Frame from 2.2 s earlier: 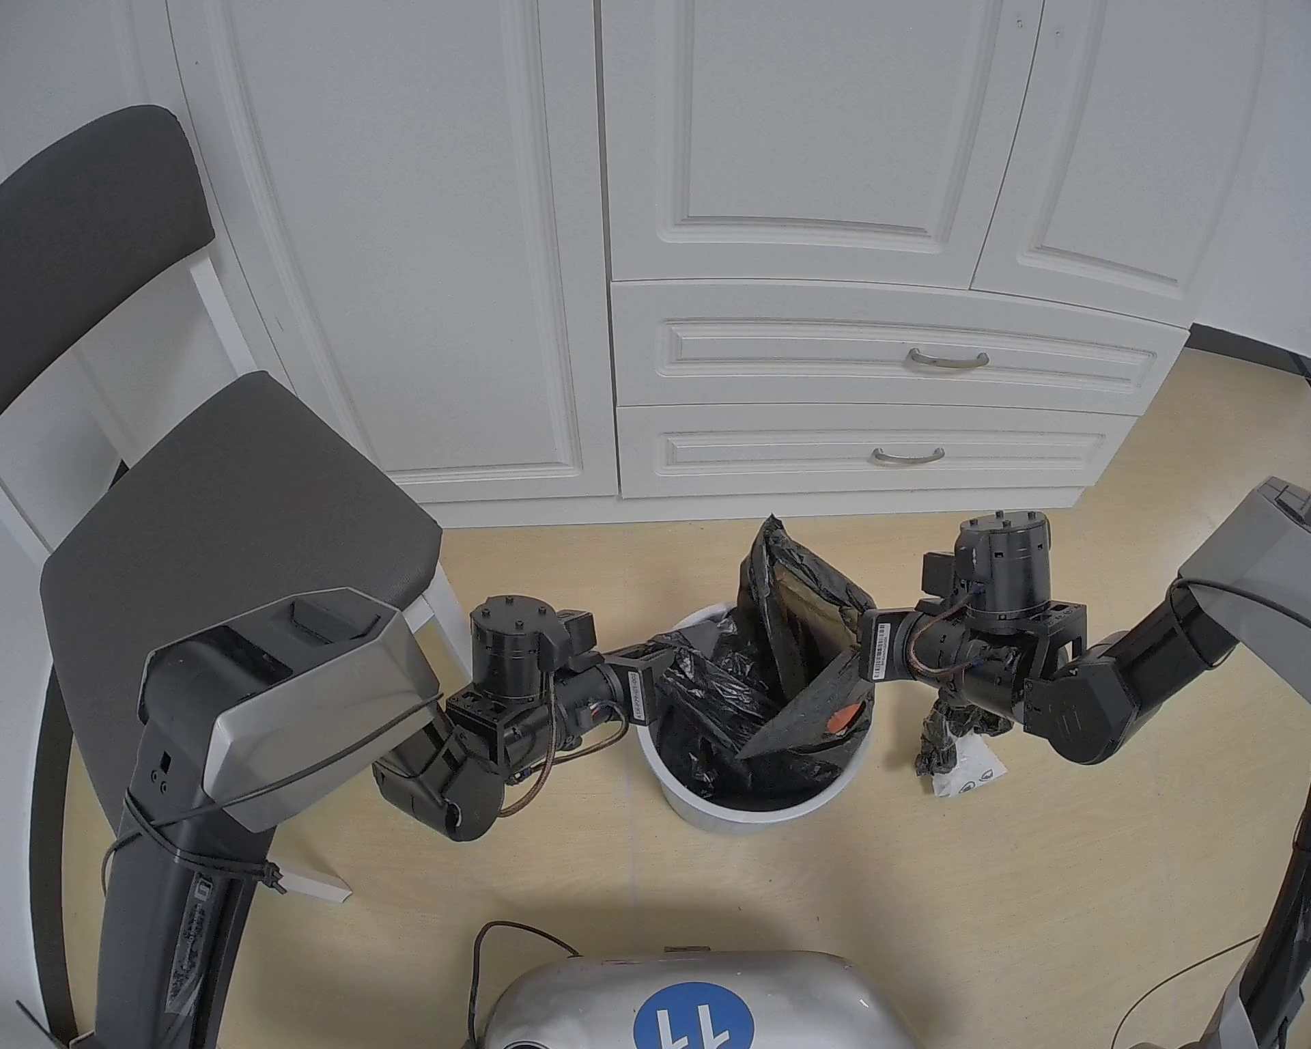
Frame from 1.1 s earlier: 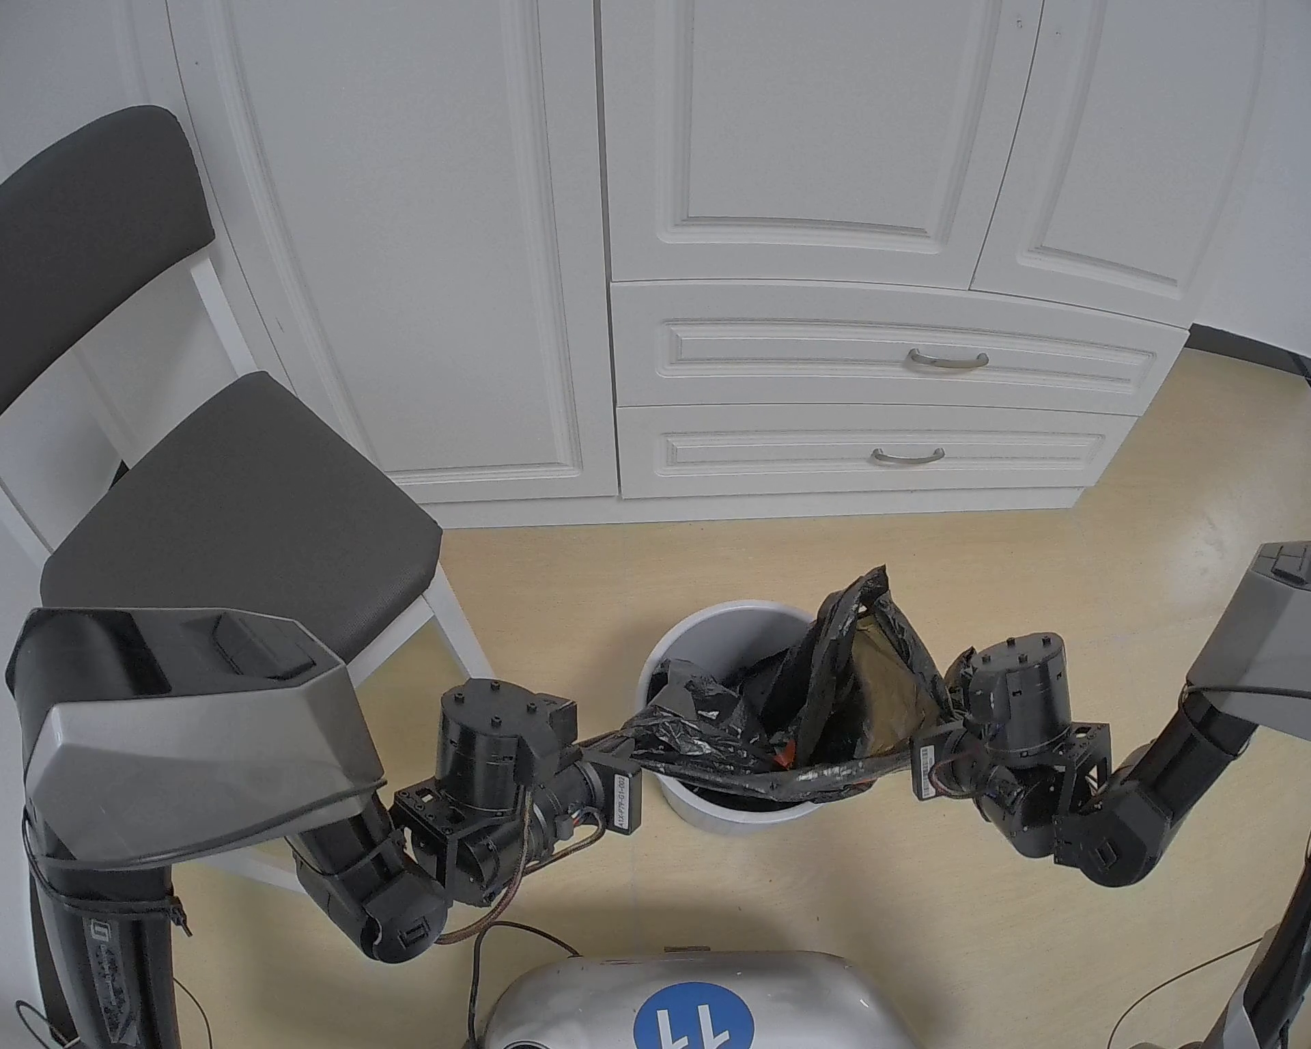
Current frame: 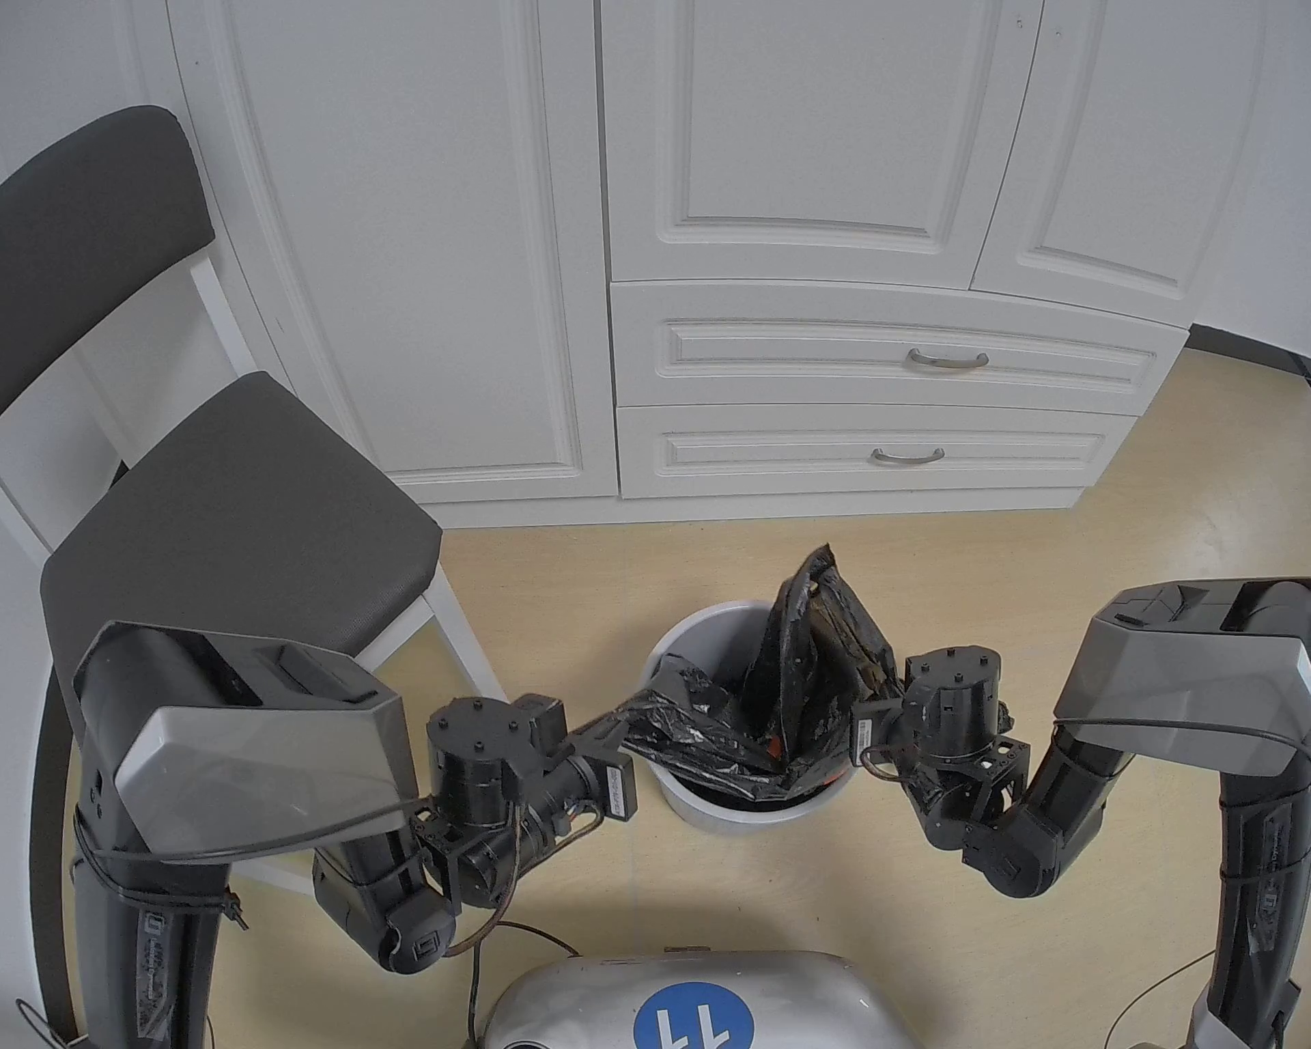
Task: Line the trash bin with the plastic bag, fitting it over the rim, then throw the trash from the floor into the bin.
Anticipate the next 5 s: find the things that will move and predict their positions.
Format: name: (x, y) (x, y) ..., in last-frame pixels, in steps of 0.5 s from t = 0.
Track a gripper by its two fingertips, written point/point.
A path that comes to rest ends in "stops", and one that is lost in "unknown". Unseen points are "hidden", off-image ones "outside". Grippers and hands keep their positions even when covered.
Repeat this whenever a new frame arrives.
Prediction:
black plastic bag: (762, 695) (771, 731) (775, 745) stops
robot's left gripper: (614, 722)/(620, 723) (609, 826)/(614, 828) (616, 824)/(621, 826) (614, 801)/(619, 803) (616, 805)/(622, 807) (618, 818)/(623, 820) stops
robot's right gripper: (888, 683)/(893, 682) (934, 764)/(939, 762) (911, 781)/(916, 778) (903, 800)/(993, 745) (909, 720)/(987, 628) (849, 699)/(878, 585) (822, 719)/(837, 613) (866, 733)/(876, 630) (848, 719)/(857, 615) (839, 720)/(846, 631) (851, 647)/(852, 642)

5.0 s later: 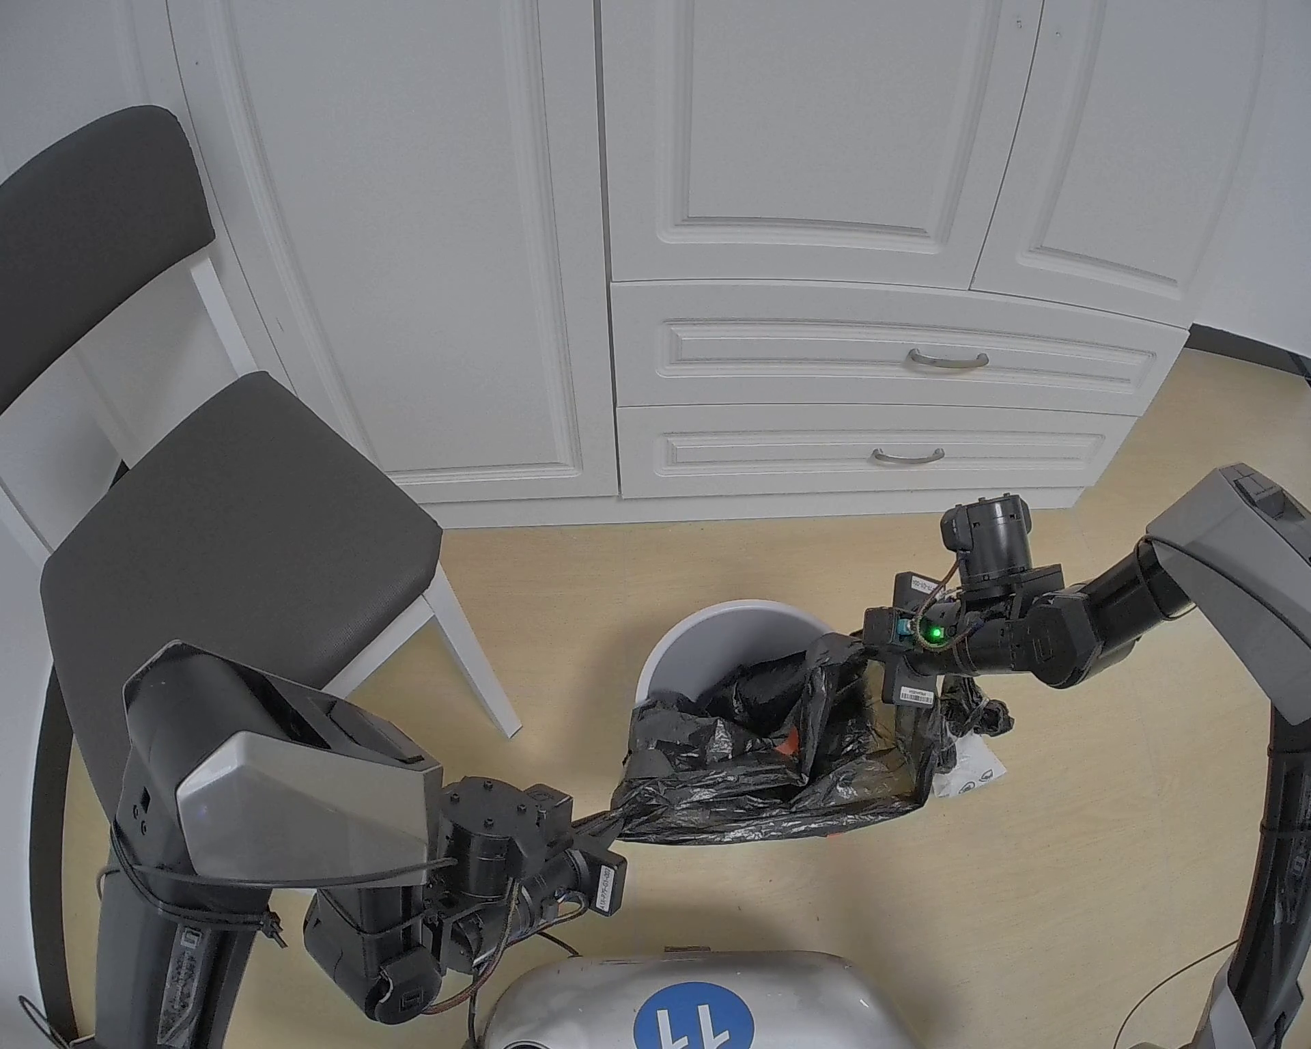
black plastic bag: (776, 748) (783, 725) (762, 731) (754, 727) (754, 715) (754, 703) (744, 709) (748, 702) stops
robot's left gripper: (611, 823)/(617, 825) (586, 822)/(591, 824) (577, 819)/(583, 821) (553, 793)/(651, 844) (632, 697)/(728, 761) (650, 676)/(739, 736) (653, 659)/(658, 662) (653, 602)/(658, 604) (670, 590)/(675, 592) (676, 585)/(681, 587) (668, 614)/(673, 617)
robot's right gripper: (851, 647)/(852, 642) (883, 599)/(886, 595) (857, 592)/(861, 590) (828, 613)/(833, 611) (830, 578)/(835, 577) (832, 556)/(837, 554) (841, 595)/(846, 593) (862, 610)/(866, 608) (868, 610)/(872, 608) (839, 620)/(918, 589) (827, 670)/(911, 617)

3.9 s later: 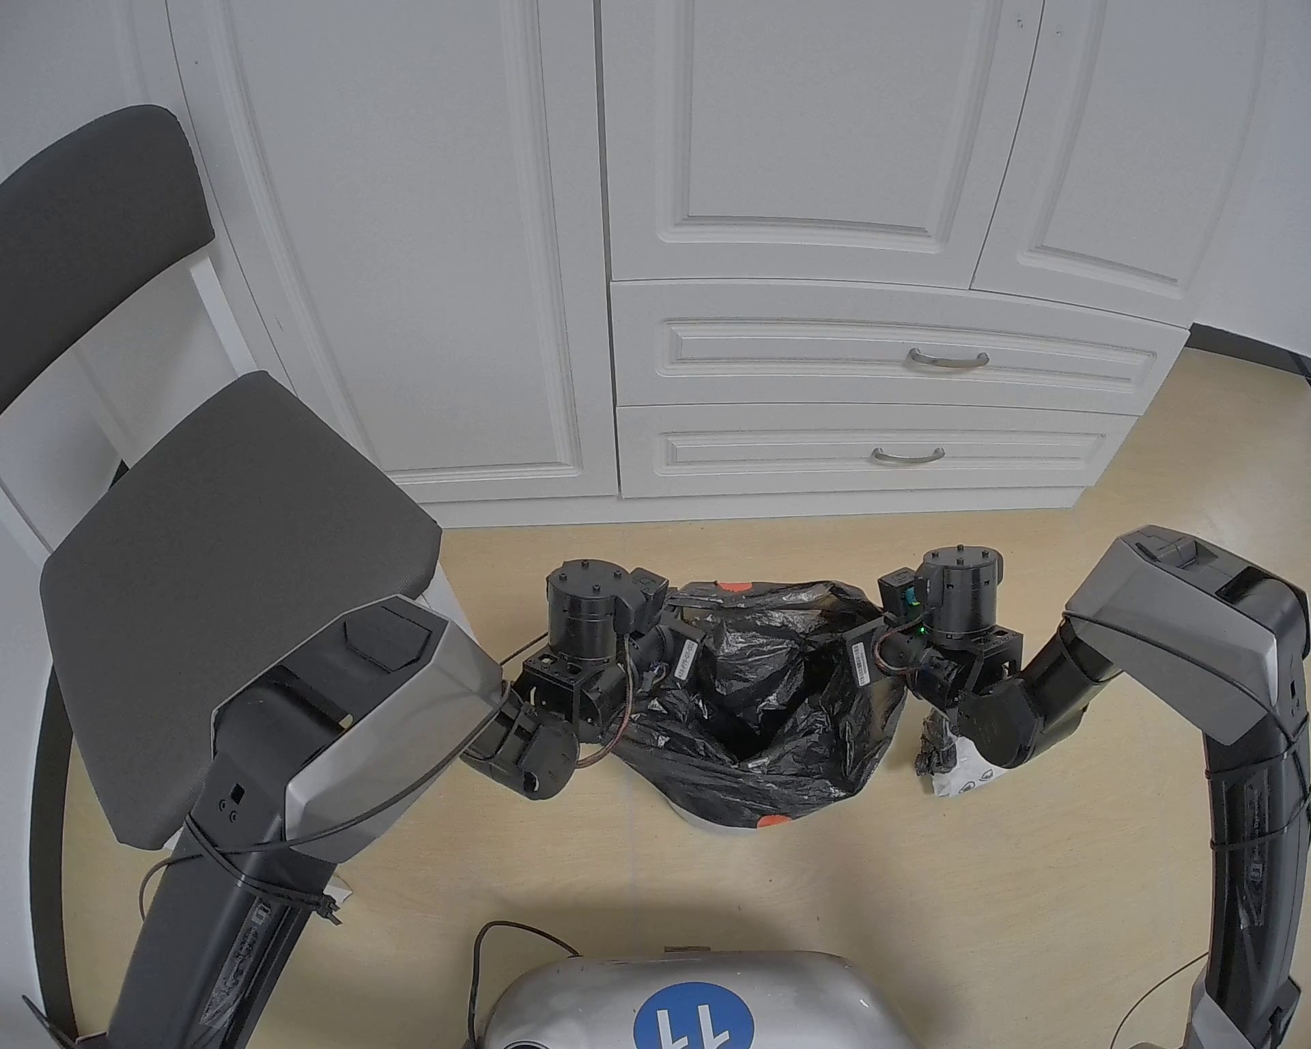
robot's left gripper: (667, 596)/(672, 598) (679, 582)/(684, 584) (668, 621)/(673, 624) (682, 601)/(687, 603) (676, 628)/(681, 630) (665, 605)/(670, 608) (685, 597)/(690, 599) (664, 568)/(750, 616) (702, 606)/(707, 609) (702, 622)/(707, 625) (656, 603)/(751, 662)
robot's right gripper: (867, 612)/(871, 610) (842, 618)/(906, 593) (838, 652)/(922, 609) (806, 706)/(886, 633) (813, 721)/(885, 642) (821, 732)/(890, 650) (822, 737)/(890, 654) (823, 725)/(893, 642) (864, 682)/(935, 606) stops

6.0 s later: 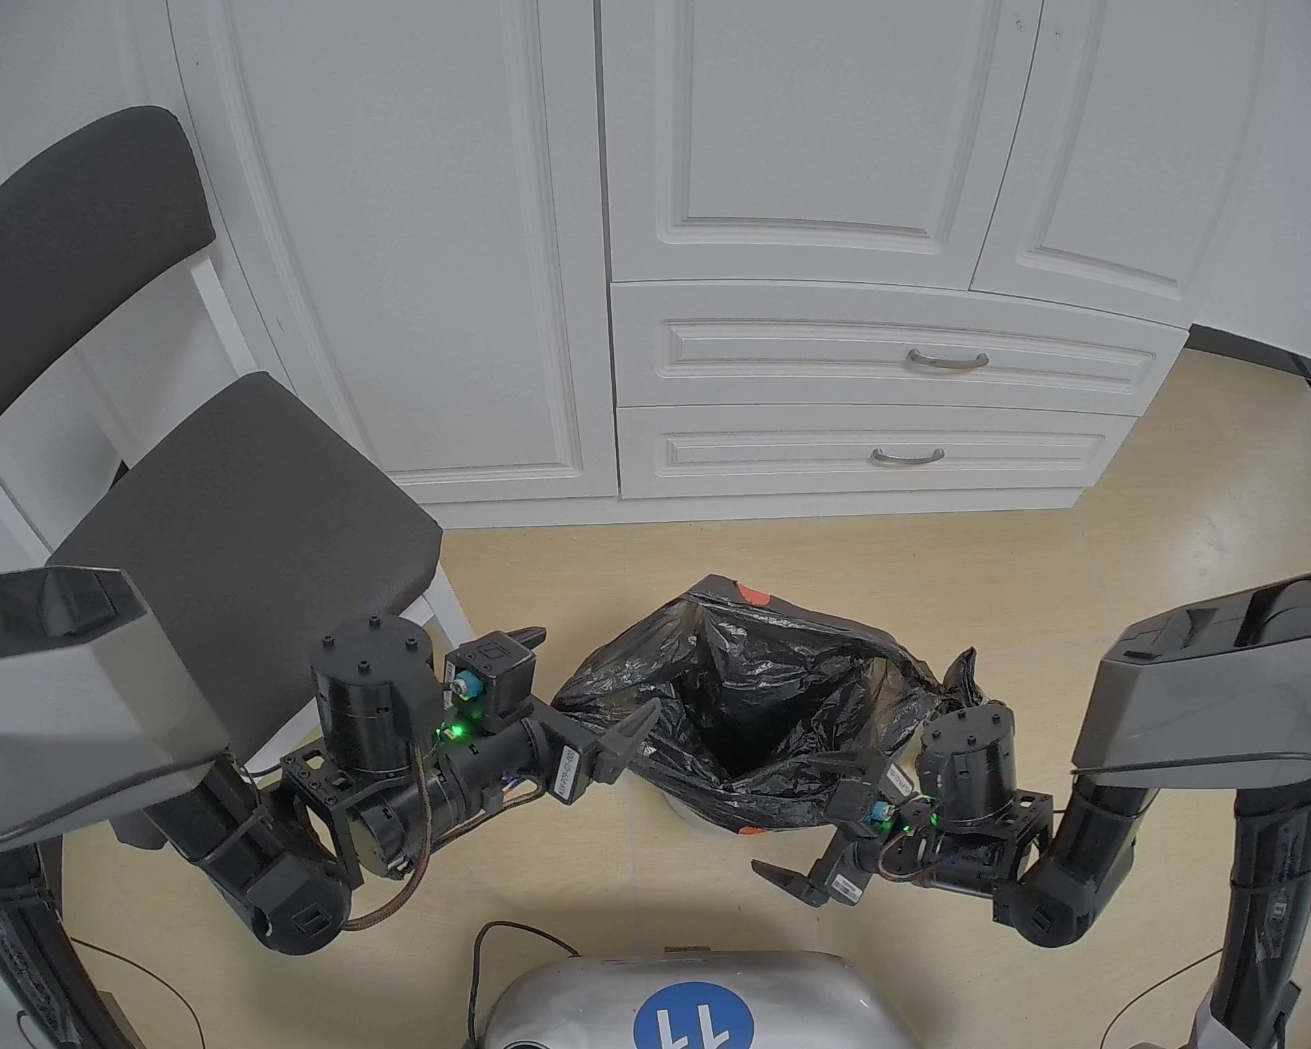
robot's left gripper: (542, 642)/(651, 710) (535, 642)/(644, 709) (530, 645)/(639, 713) (530, 648)/(639, 715) (531, 640)/(641, 707) (542, 663)/(650, 727) (542, 682)/(647, 730) (537, 668)/(633, 702) (548, 655)/(636, 683) (521, 640)/(608, 661) (529, 618)/(618, 631)
robot's right gripper: (758, 861)/(811, 763) (742, 830)/(774, 775) (777, 801)/(780, 796) (747, 847)/(749, 842) (718, 881)/(736, 846) (720, 891)/(777, 788) (785, 821)/(859, 732) (800, 658)/(897, 616) (830, 656)/(920, 627) (845, 659)/(932, 630) (860, 642)/(944, 620)

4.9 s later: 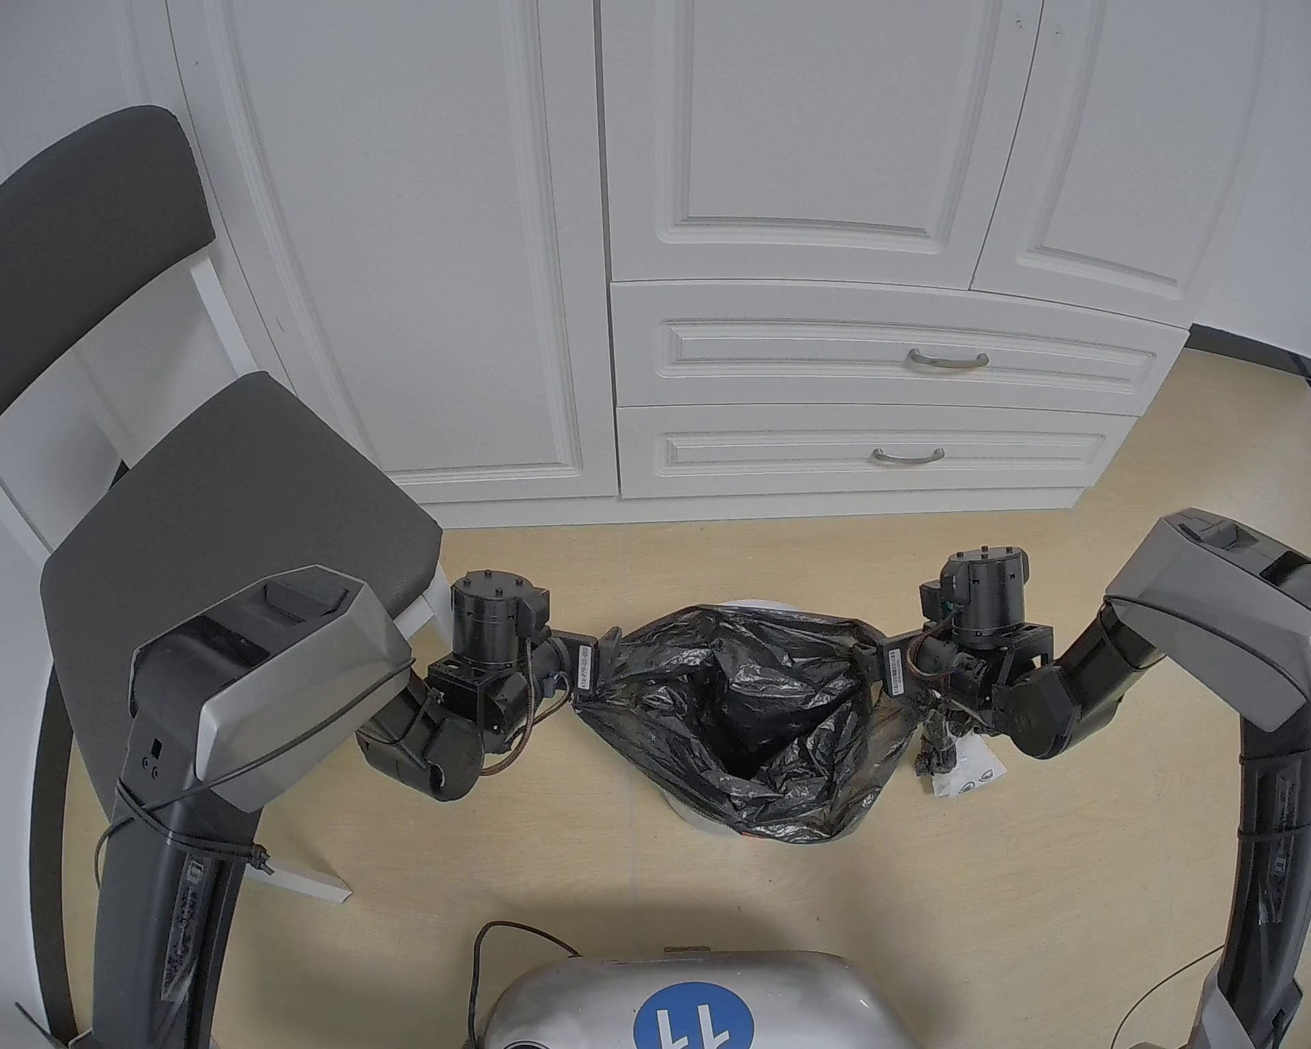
black plastic bag: (750, 715) (752, 715) (756, 729) (752, 726) (752, 725) (752, 729) (745, 730) (741, 721) (737, 709) (731, 703) (725, 697)
white trash bin: (752, 715) (752, 715) (748, 719) (748, 719) (748, 719) (748, 719) (744, 717) (738, 711) (734, 704) stops
robot's left gripper: (526, 621)/(614, 636) (536, 630)/(624, 644) (535, 653)/(621, 671) (522, 627)/(612, 645) (528, 597)/(624, 618) (529, 597)/(626, 620) (532, 599)/(630, 622) (537, 621)/(633, 648) (562, 652)/(654, 692) (539, 618)/(631, 649) (532, 589)/(625, 609)
robot's right gripper: (860, 646)/(944, 622) (860, 647)/(940, 628) (860, 661)/(939, 642) (869, 636)/(954, 613) (865, 716)/(946, 663) (890, 748)/(962, 690) (850, 741)/(925, 701) (855, 732)/(931, 696) (847, 676)/(926, 658) stops

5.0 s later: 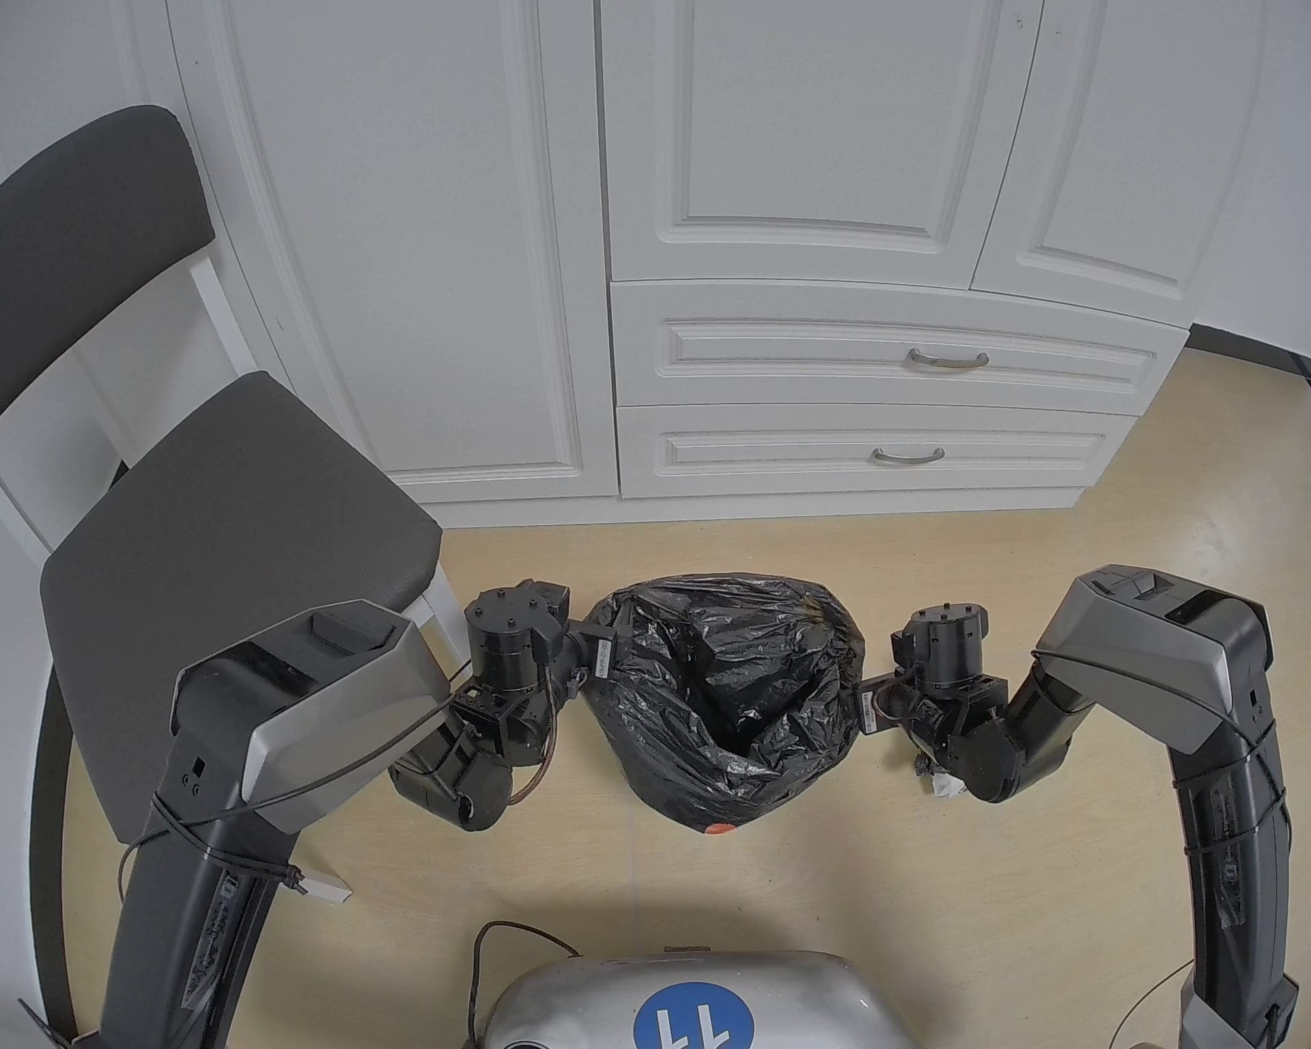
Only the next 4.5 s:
robot's left gripper: (532, 589)/(625, 609) (532, 594)/(622, 612) (578, 656)/(670, 674) (649, 725)/(743, 749) (610, 675)/(704, 701) (565, 614)/(659, 633) (562, 627)/(656, 647) (523, 576)/(616, 586) (510, 577)/(600, 584) (530, 613)/(619, 620)
robot's right gripper: (842, 684)/(922, 660) (835, 688)/(916, 662) (838, 692)/(919, 664) (846, 676)/(928, 649) (849, 667)/(931, 640) (845, 660)/(928, 634) (843, 663)/(926, 637) (843, 664)/(926, 638) (844, 658)/(928, 632) (852, 589)/(937, 576)

